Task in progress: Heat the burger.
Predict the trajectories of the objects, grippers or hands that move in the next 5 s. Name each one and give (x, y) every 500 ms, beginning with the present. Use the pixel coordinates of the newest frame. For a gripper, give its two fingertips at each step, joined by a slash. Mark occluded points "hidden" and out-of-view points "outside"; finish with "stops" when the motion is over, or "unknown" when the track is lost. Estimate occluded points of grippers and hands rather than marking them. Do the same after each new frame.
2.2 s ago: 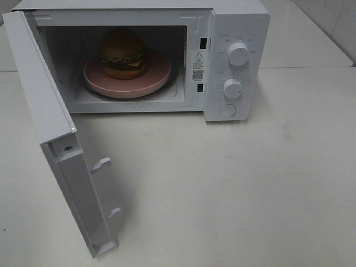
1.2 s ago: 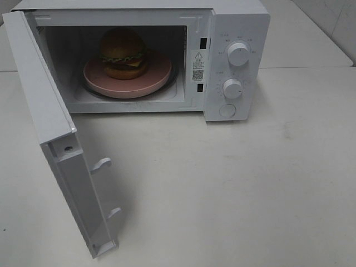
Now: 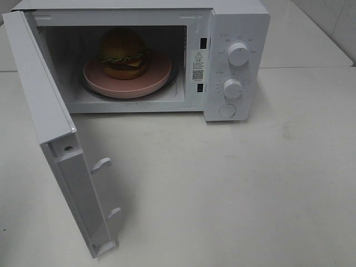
white microwave door: (56, 127) (56, 127) (56, 127) (56, 127) (56, 127) (63, 123) (96, 105) (113, 86) (118, 74) (118, 70) (118, 68)
left gripper: outside outside outside outside outside (35, 103)/(39, 110) (81, 95)/(84, 100) (110, 73)/(113, 77) (125, 54)/(129, 56) (135, 54)/(140, 57) (143, 54)/(148, 56)

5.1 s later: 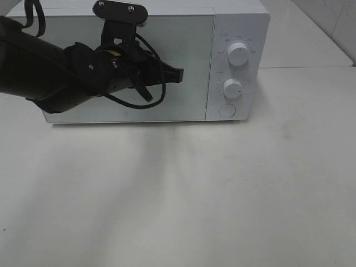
left gripper: (145, 53)/(149, 56) (153, 77)/(157, 81) (159, 109)/(164, 114) (106, 124)/(110, 130) (22, 139)/(24, 145) outside outside outside outside outside outside

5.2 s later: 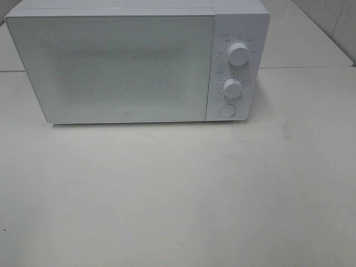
right gripper: outside outside outside outside (327, 73)/(330, 63) (300, 59)/(305, 50) (280, 82)/(311, 86) (243, 91)/(289, 93) (221, 90)/(269, 90) (215, 85)/(269, 86) (213, 83)/(264, 84)

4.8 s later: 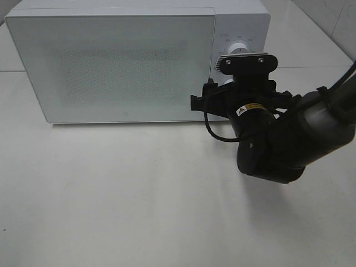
right gripper: (211, 82)/(268, 83) (216, 84)/(258, 84) (221, 85)/(247, 85) (223, 86)/(243, 86) (223, 84)/(242, 89) (225, 83)/(240, 92) (227, 81)/(238, 94) (229, 79)/(236, 96) (233, 78)/(233, 97) (235, 78)/(230, 97) (237, 76)/(231, 101)

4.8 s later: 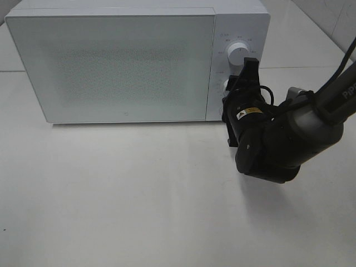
right gripper: (235, 78)/(230, 97) (240, 73)/(233, 106) (241, 80)/(241, 118) (223, 97)/(227, 118) (202, 137)/(205, 134) (205, 168)/(208, 159) (235, 181)/(239, 174) (292, 190)/(296, 184) outside outside outside

